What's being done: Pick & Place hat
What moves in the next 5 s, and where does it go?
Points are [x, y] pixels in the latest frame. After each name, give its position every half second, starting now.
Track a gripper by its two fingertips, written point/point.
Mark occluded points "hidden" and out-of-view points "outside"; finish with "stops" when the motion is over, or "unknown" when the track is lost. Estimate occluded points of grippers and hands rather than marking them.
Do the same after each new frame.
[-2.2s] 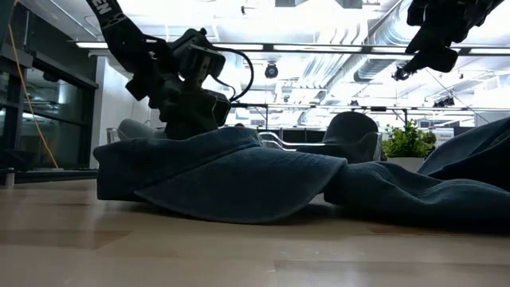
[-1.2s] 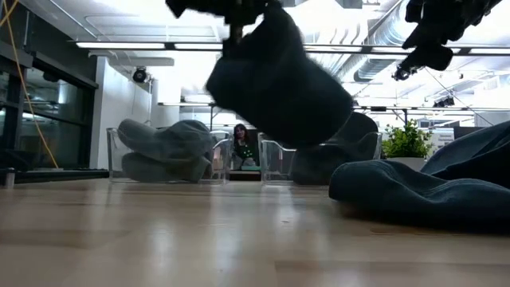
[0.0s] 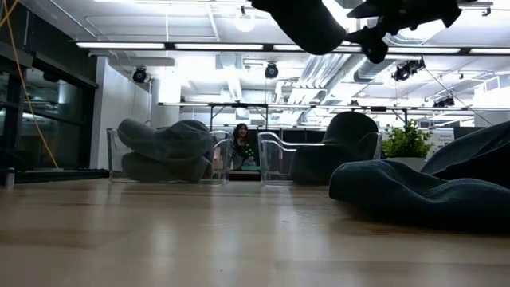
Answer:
dark blue baseball cap: [296, 10] [293, 12] [303, 21] [307, 30] [309, 41] [316, 51] [322, 65] [317, 79] [310, 91] [308, 109] [307, 122]
robot's left gripper: outside outside outside outside outside [238, 18]/[249, 9] [232, 46]/[241, 36] [226, 64]/[233, 54] [219, 73]/[225, 63] stops
robot's right gripper: [346, 17]/[341, 36] [342, 3]/[333, 26] [342, 2]/[336, 15] [338, 11]/[337, 12] [337, 22]/[337, 23] [338, 30]/[338, 30] [338, 42]/[338, 43] [328, 47]/[328, 48] [319, 59]/[319, 59] [313, 82]/[313, 82] [312, 87]/[313, 88]

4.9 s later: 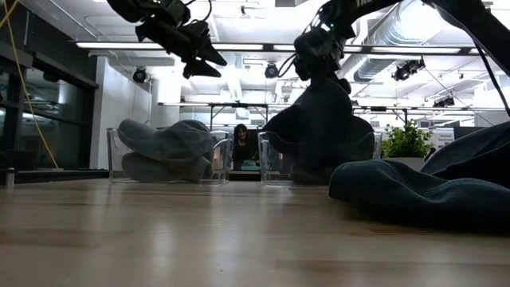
dark blue baseball cap: [308, 124] [303, 116] [315, 130] [339, 136] stops
clear plastic bin: [320, 159] [320, 159] [320, 159] [338, 159] stops
dark blue baseball cap: [335, 151] [335, 151] [335, 151] [351, 153] stops
robot's left gripper: [221, 75]/[226, 65] [221, 75]/[226, 64] [221, 76]/[226, 64] [221, 76]/[226, 64] [220, 77]/[225, 65] [219, 79]/[224, 67] [227, 76]/[231, 60] [250, 74]/[257, 49] [273, 111]/[297, 77] [315, 157]/[349, 123] [325, 189]/[364, 156]
robot's right gripper: [315, 92]/[315, 92] [310, 82]/[310, 83] [323, 102]/[323, 102] [338, 118]/[342, 120] [334, 116]/[344, 121] [342, 83]/[352, 89] [355, 56]/[363, 62] [369, 52]/[375, 62] [428, 58]/[430, 74] [433, 62]/[433, 77] [433, 63]/[432, 77]

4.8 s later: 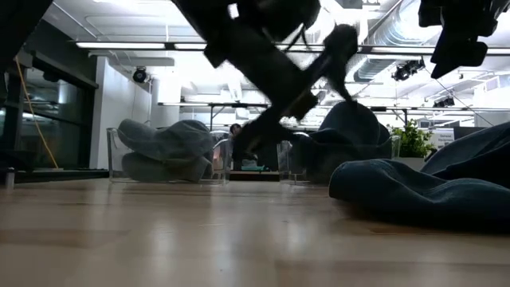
dark blue baseball cap: [446, 179] [448, 179] [448, 180] [444, 179] [426, 168] [370, 136] [332, 104] [320, 92] [312, 84] [308, 75] [299, 72]
robot's left gripper: [328, 166]/[365, 131] [334, 192]/[373, 157] [347, 182]/[373, 157] [358, 172]/[360, 170] [362, 146]/[362, 145] [321, 83]/[321, 83] [299, 62]/[299, 62] [293, 54]/[293, 54] [291, 47]/[291, 47] [291, 32]/[291, 32] [295, 35]/[297, 37]
robot's right gripper: [433, 63]/[433, 77] [433, 64]/[432, 78] [433, 64]/[432, 78] [433, 64]/[432, 77] [439, 45]/[434, 65] [404, 25]/[407, 49] outside/[365, 13] [344, 12]/[355, 34] [343, 21]/[355, 41] [337, 33]/[349, 51] [337, 32]/[337, 33]

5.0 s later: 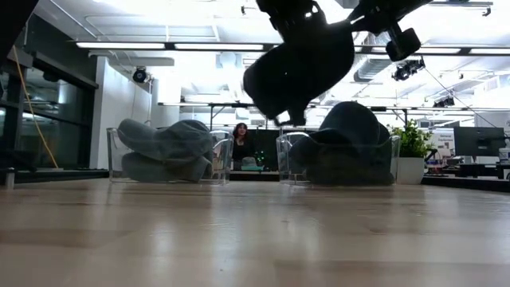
dark blue baseball cap: [299, 72] [301, 94] [303, 64] [321, 59] [337, 54] [344, 49] [337, 62] [328, 91] [330, 120] [328, 132] [323, 130]
robot's left gripper: [295, 35]/[297, 37] [313, 50]/[318, 55] [311, 25]/[321, 25] [309, 36]/[320, 32] [328, 42]/[336, 35] [320, 40]/[324, 32] [314, 26]/[315, 16] outside outside outside outside
robot's right gripper: [337, 32]/[337, 33] [344, 43]/[344, 44] [346, 23]/[346, 23] [361, 10]/[361, 10] [368, 17]/[368, 17] [373, 8]/[373, 9] [362, 19]/[362, 19] [341, 47]/[341, 48] [355, 92]/[355, 93] [337, 105]/[337, 105] [330, 99]/[330, 99]

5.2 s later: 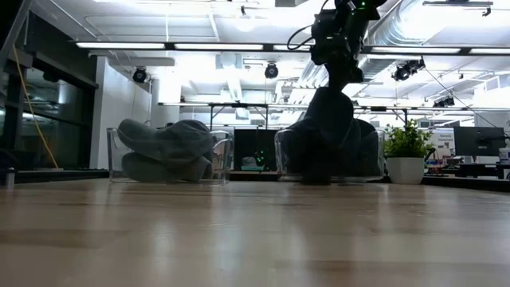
dark blue baseball cap: [329, 140] [331, 144] [331, 145] [331, 148] [333, 148] stops
dark blue baseball cap: [321, 129] [320, 123] [318, 128] [321, 140] [324, 140] [327, 141] stops
robot's left gripper: outside outside outside outside outside outside [229, 7]/outside [170, 47]/[173, 36] [148, 76]/[150, 65] [148, 79]/[150, 67] [147, 66]/[148, 53]
robot's right gripper: [330, 99]/[330, 99] [331, 91]/[331, 91] [324, 99]/[324, 99] [333, 119]/[333, 119] [333, 118]/[333, 119] [339, 120]/[339, 120] [339, 119]/[339, 120] [336, 100]/[339, 104] [339, 58]/[343, 67] [361, 6]/[364, 19] [357, 39]/[357, 55]

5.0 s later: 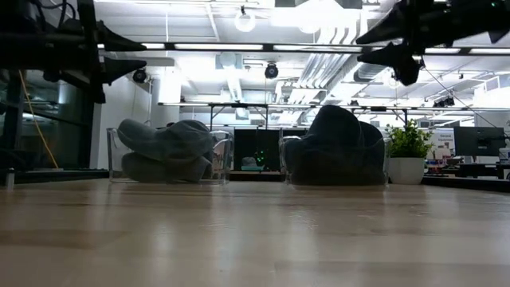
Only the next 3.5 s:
robot's left gripper: [147, 66]/[148, 53] [139, 64]/[140, 50] [131, 52]/[131, 38] [130, 54]/[131, 40] [131, 48]/[131, 35] [131, 56]/[133, 48] [132, 73]/[133, 67] [132, 75]/[133, 69]
robot's right gripper: [357, 39]/[357, 55] [374, 61]/[372, 74] [396, 68]/[393, 81] [396, 61]/[393, 73] [400, 69]/[393, 77] stops

